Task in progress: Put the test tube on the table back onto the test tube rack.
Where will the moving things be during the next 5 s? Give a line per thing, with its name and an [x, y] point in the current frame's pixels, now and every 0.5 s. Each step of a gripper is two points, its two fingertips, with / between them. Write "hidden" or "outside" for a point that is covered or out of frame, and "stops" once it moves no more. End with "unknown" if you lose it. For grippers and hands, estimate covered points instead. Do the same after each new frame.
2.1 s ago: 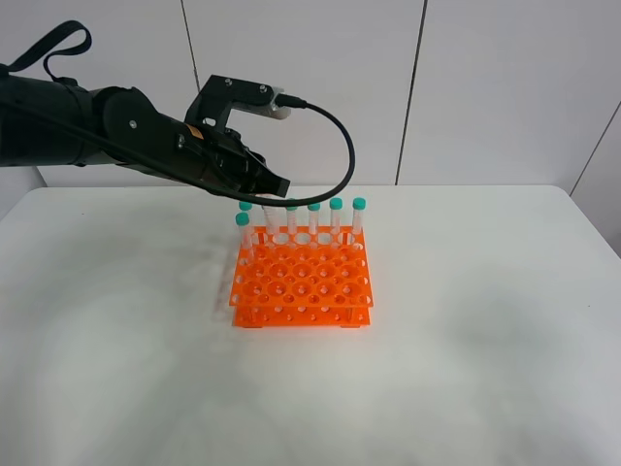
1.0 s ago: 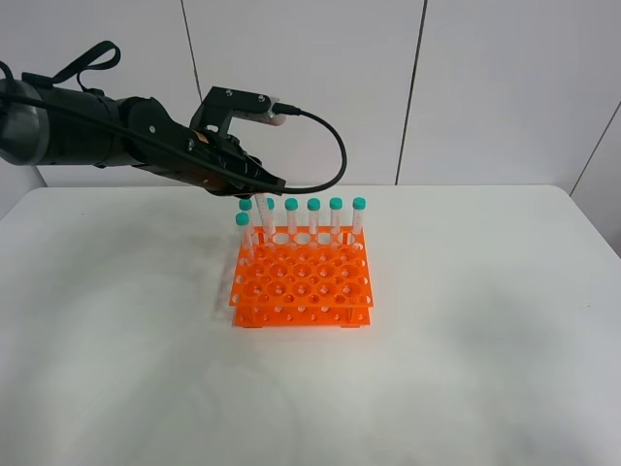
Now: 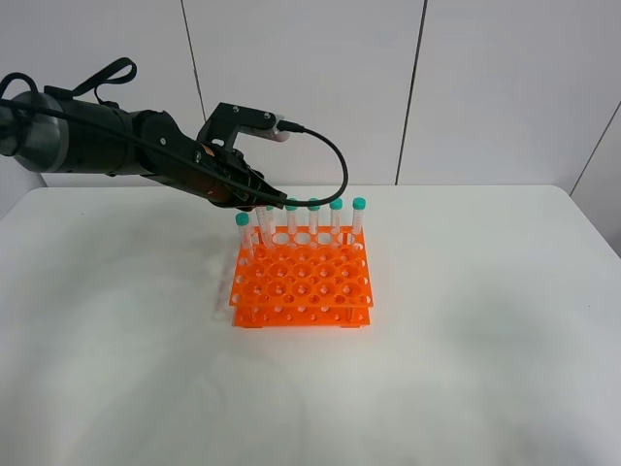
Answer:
clear test tube with teal cap: [263, 220] [264, 224] [265, 232] [265, 233] [265, 233] [265, 233] [264, 235] [264, 236] [265, 235] [262, 239] [262, 240]
black robot gripper: [285, 201]/[276, 195] [287, 205]/[277, 199] [289, 216]/[279, 210] [289, 218]/[279, 212] [289, 218]/[279, 212] [289, 219]/[280, 212] [290, 222]/[280, 215] [290, 222]/[280, 215] [291, 220]/[281, 213] [288, 226]/[278, 219] [287, 227]/[278, 220]

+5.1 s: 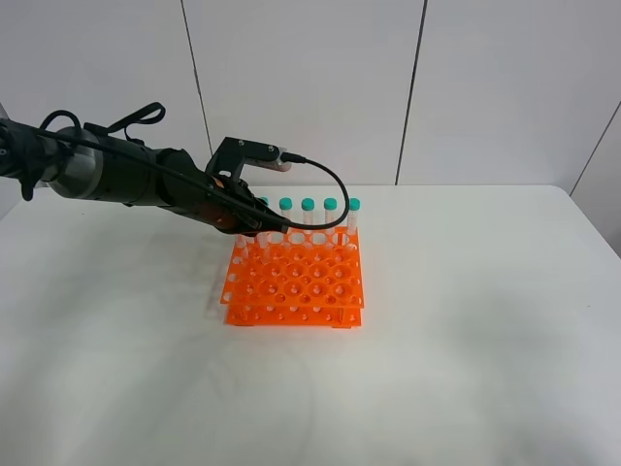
black robot gripper: [287, 227]/[278, 220] [285, 238]/[283, 216] [286, 239]/[285, 217] [286, 234]/[285, 210] [285, 214]/[282, 188] [247, 182]/[241, 154] [201, 171]/[192, 142] [154, 154]/[143, 123] [113, 144]/[100, 115] [83, 157]/[63, 129] [56, 184]/[29, 155]

